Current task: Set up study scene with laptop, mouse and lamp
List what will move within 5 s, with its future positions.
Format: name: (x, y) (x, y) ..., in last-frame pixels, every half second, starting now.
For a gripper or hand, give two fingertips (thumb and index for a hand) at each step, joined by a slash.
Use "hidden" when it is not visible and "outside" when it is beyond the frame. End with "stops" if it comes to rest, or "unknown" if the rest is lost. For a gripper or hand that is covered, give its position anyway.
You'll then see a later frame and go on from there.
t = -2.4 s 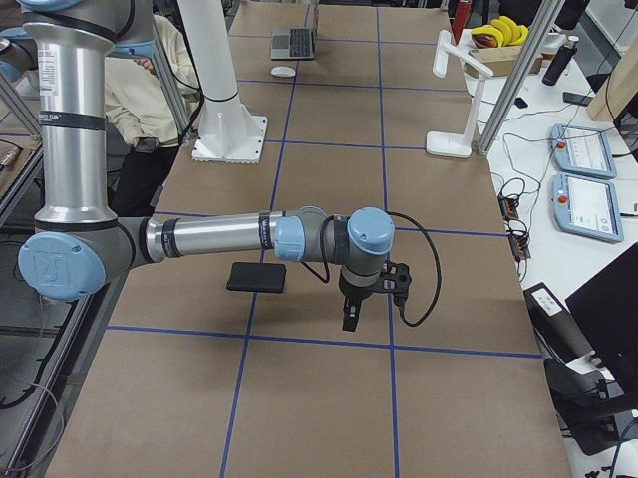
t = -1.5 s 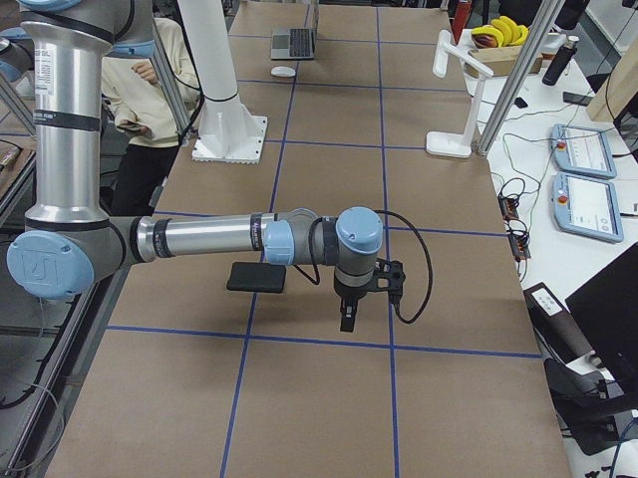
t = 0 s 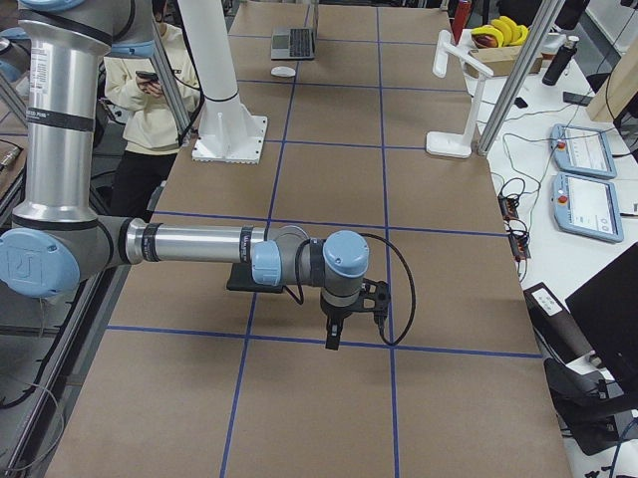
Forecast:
grey laptop: (296, 41) (296, 41) (296, 41) (296, 41) (296, 41) (296, 41) (297, 40) (297, 40) (311, 41) (325, 43) (339, 44)
hand on the left: (150, 82)/(161, 88) (145, 68)/(153, 68) stops
hand on the right: (152, 80)/(140, 85) (149, 68)/(139, 73) stops
robot's left gripper: outside outside outside outside outside/(327, 1) (313, 1)/(329, 3) (320, 5)/(325, 6) (322, 7)/(324, 7) (325, 12)/(326, 12) (335, 9)/(336, 9) (356, 0)/(357, 0)
robot's right gripper: (335, 310)/(331, 344) (323, 314)/(318, 349) (318, 311)/(314, 345) (316, 311)/(312, 346) (317, 311)/(312, 345) (317, 310)/(313, 345) (317, 310)/(313, 344) (317, 308)/(313, 343) (317, 308)/(312, 342) (308, 309)/(302, 344) (297, 310)/(290, 345)

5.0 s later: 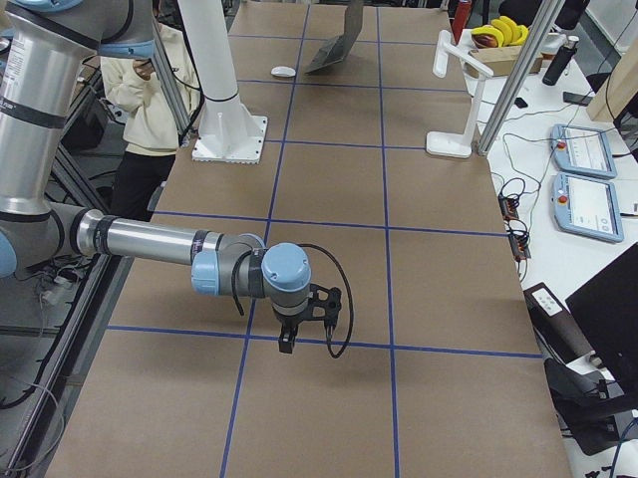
grey laptop: (338, 44) (354, 49) (362, 73) (371, 93) (382, 109) (393, 126) (397, 128) stops
robot's left gripper: (355, 0)/(356, 1) outside (382, 17)/(383, 17) (402, 39)/(403, 39) (417, 68)/(418, 68) (417, 83)/(418, 83) (414, 85)/(423, 83) (397, 64)/(419, 62) (395, 33)/(414, 31) (391, 22)/(402, 23) (393, 1)/(397, 8)
robot's right gripper: (298, 310)/(291, 345) (292, 310)/(284, 345) (287, 311)/(278, 346) (285, 311)/(276, 346) (283, 312)/(274, 347) (282, 313)/(273, 347) (282, 313)/(272, 347) (282, 312)/(272, 347) (284, 312)/(274, 346) (291, 299)/(277, 332) (297, 285)/(281, 315)

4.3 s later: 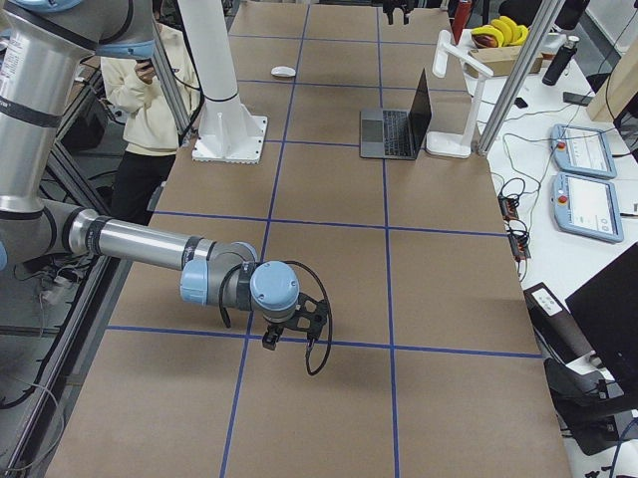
black mouse pad: hidden hidden hidden (256, 277) (256, 277) (256, 276) (258, 274) (269, 264) (304, 231) (339, 198) (359, 171)
robot's left gripper: (391, 26)/(406, 25) (393, 9)/(400, 14) outside/(390, 4) outside outside outside outside outside stops
robot's right gripper: (288, 306)/(276, 339) (297, 290)/(281, 321) (290, 273)/(278, 303) (268, 261)/(262, 289) (256, 268)/(251, 294) (255, 268)/(250, 291) (253, 280)/(252, 286) (259, 273)/(259, 273) (293, 244)/(293, 244) (340, 196)/(340, 197) (355, 163)/(355, 163)

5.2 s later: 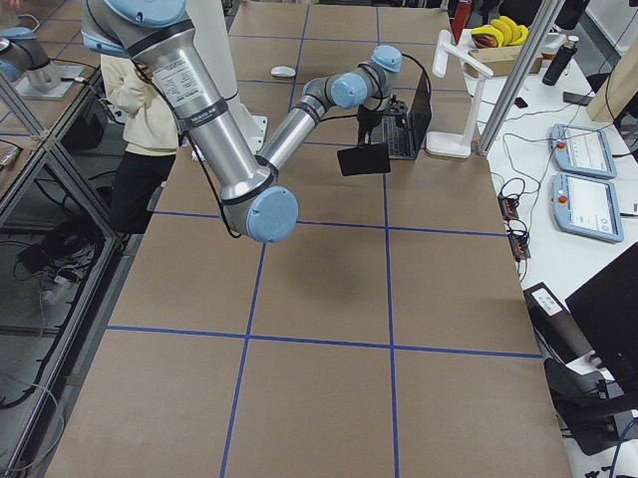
black mouse pad: (364, 159) (368, 166) (371, 173) (374, 177) stops
robot's left gripper: outside outside outside outside outside (344, 2)/(347, 8) (329, 25)/(331, 33) (310, 48)/(310, 59) (295, 57)/(293, 69) (286, 64)/(283, 76) (284, 66)/(281, 77)
robot's right gripper: (358, 153)/(358, 154) (367, 148)/(367, 149) (370, 139)/(370, 152) (367, 150)/(367, 169) (354, 185)/(355, 204) (340, 224)/(345, 245) (329, 251)/(338, 274) (325, 261)/(335, 284) stops

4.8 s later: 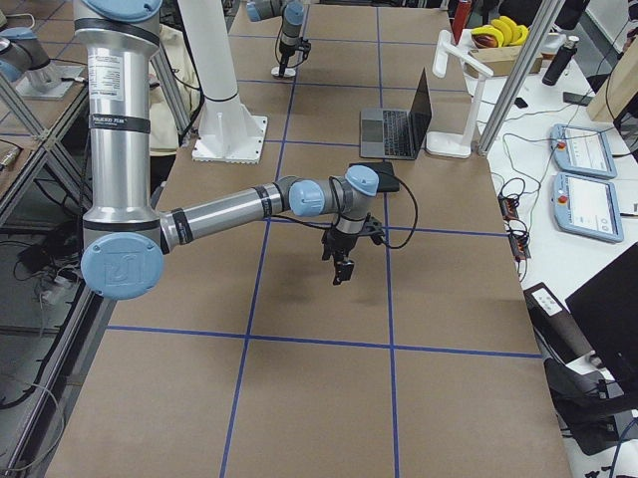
white mouse: (283, 72) (283, 71) (284, 72) (299, 88) (317, 107) (334, 126) (350, 148) (362, 158) (366, 158) hidden hidden
robot's left gripper: (285, 65)/(281, 77) (283, 67)/(281, 75) (284, 68)/(281, 76) (296, 83)/(293, 89) (317, 103)/(315, 108) (332, 125)/(331, 131) (348, 146)/(349, 153) (359, 159)/(360, 166) (364, 156)/(366, 166) (360, 147)/(361, 158) (335, 107)/(334, 116)
robot's right gripper: (325, 262)/(335, 285) (326, 262)/(336, 285) (326, 262)/(336, 285) (327, 262)/(337, 286) (328, 260)/(337, 283) (332, 255)/(341, 280) (333, 254)/(341, 279) (334, 255)/(342, 279) (338, 252)/(343, 276) (347, 249)/(349, 273) (349, 251)/(351, 275)

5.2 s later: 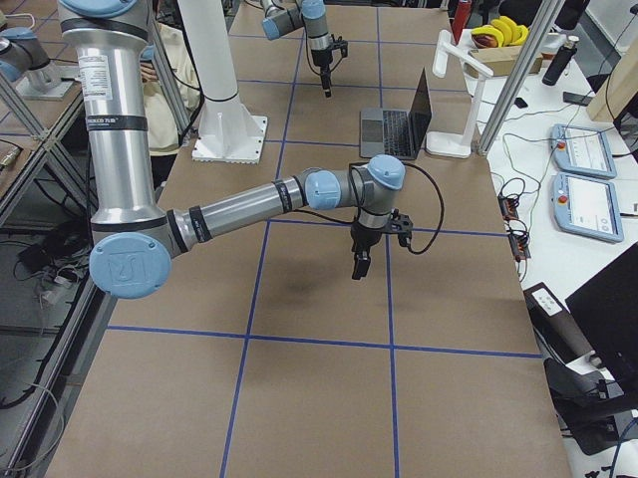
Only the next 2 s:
robot's left gripper: (330, 89)/(329, 98) (344, 54)/(342, 66) (359, 23)/(356, 33) (364, 3)/(360, 12) outside
robot's right gripper: (354, 253)/(355, 279) (358, 272)/(359, 301) (351, 304)/(354, 337) (342, 321)/(346, 356) (342, 322)/(347, 357)

